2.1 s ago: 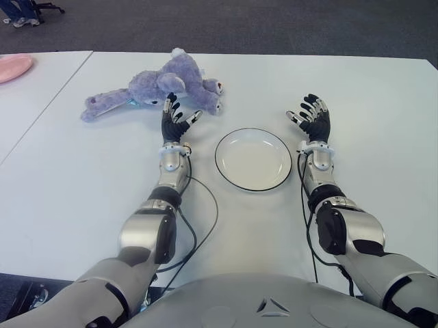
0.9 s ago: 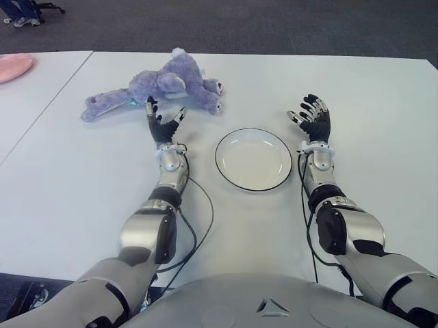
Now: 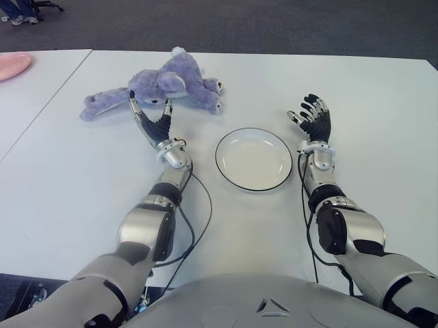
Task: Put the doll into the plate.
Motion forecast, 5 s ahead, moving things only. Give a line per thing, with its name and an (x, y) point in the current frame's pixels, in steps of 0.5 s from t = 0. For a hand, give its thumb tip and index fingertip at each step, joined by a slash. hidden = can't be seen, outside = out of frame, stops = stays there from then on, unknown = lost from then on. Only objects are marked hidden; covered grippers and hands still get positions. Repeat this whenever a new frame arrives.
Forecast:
left robot hand: (168, 100)/(132, 92) (175, 95)/(140, 74) (167, 94)/(148, 70) (157, 102)/(146, 74) (152, 109)/(147, 77) (151, 111)/(151, 78) (159, 105)/(164, 66) (166, 98)/(170, 57) (168, 94)/(170, 55) (170, 91)/(171, 63) (172, 87)/(172, 71)

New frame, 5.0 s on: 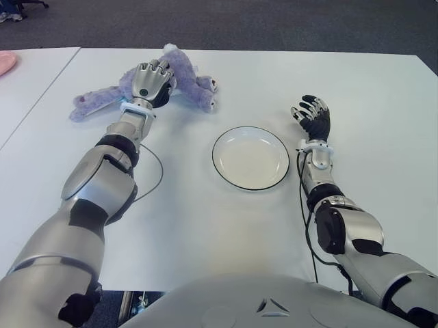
purple plush rabbit: (154, 85) (151, 86) (148, 88) (145, 93) (145, 98) (171, 96) (203, 88) (224, 73) (247, 79) (268, 107) (260, 94)
left robot hand: (172, 87)/(172, 71) (175, 88)/(173, 77) (174, 91)/(172, 81) (175, 90)/(173, 80) (178, 85)/(177, 74) (196, 68)/(198, 56) (215, 56)/(220, 42) (231, 46)/(240, 29) (251, 47)/(262, 29) (265, 72)/(276, 45) (276, 96)/(285, 72)
right robot hand: (292, 108)/(302, 98) (295, 109)/(301, 99) (300, 111)/(301, 99) (302, 111)/(301, 99) stops

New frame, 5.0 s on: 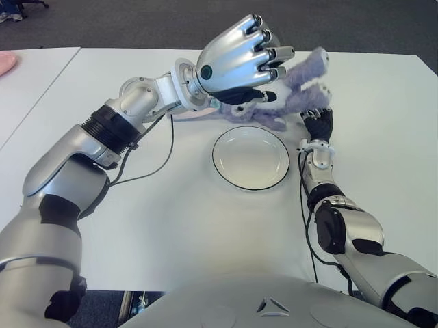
purple plush rabbit: (260, 94) (257, 86) (255, 83) (255, 83) (255, 83) (254, 83) (252, 80) (249, 77) stops
left robot hand: (276, 96)/(285, 72) (274, 111)/(281, 95) (267, 124)/(274, 109) (249, 109)/(256, 84) (225, 83)/(228, 40) (213, 74)/(214, 24) (219, 72)/(215, 30) (234, 87)/(229, 53) (237, 97)/(232, 66) (239, 107)/(235, 79) (241, 116)/(237, 90)

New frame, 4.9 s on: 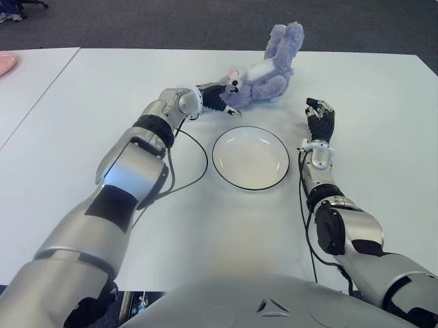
purple plush rabbit: (248, 77) (250, 78) (253, 80) (256, 85) (259, 90) (261, 92) (259, 91) stops
left robot hand: (241, 115)/(237, 90) (239, 117)/(236, 92) (235, 123)/(235, 98) (217, 146)/(231, 122) (194, 164)/(222, 141) (158, 164)/(201, 140) (166, 153)/(214, 123) (173, 124)/(218, 89) (206, 65)/(227, 23) (219, 68)/(222, 35) (225, 83)/(215, 60)

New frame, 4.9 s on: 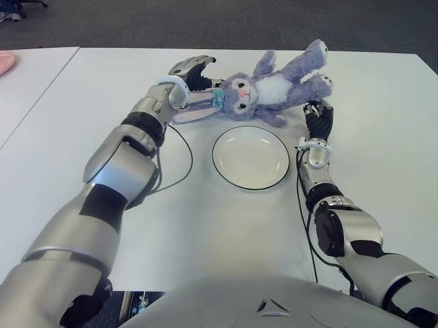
purple plush rabbit: (259, 89) (259, 89) (259, 89) (259, 88) (259, 88) (259, 87) (261, 90) (264, 92) (265, 92) (263, 91) (270, 90)
left robot hand: (226, 83)/(216, 60) (224, 84)/(211, 62) (223, 101)/(211, 82) (223, 115)/(210, 97) (222, 119)/(209, 101) (222, 124)/(208, 105) (216, 122)/(210, 103) (213, 120)/(214, 100) (213, 114)/(215, 94) (211, 108)/(214, 86) (211, 99)/(215, 74)

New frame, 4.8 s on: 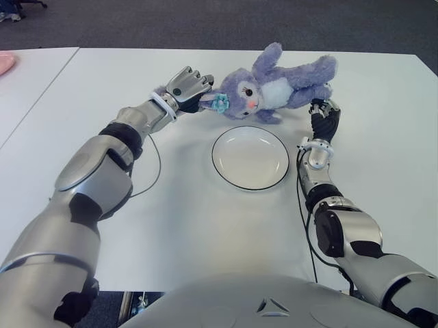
purple plush rabbit: (263, 90) (280, 90) (298, 89) (304, 103) (303, 127) (300, 141) (293, 140) (286, 140) (276, 138) (265, 135) (255, 133)
left robot hand: (209, 105)/(213, 81) (212, 92)/(219, 63) (215, 79)/(224, 45) (214, 84)/(225, 45) (211, 101)/(223, 58) (208, 113)/(219, 70) (207, 116)/(213, 82) (205, 120)/(208, 94) (199, 124)/(201, 100) (193, 128)/(193, 105) (186, 133)/(185, 110)

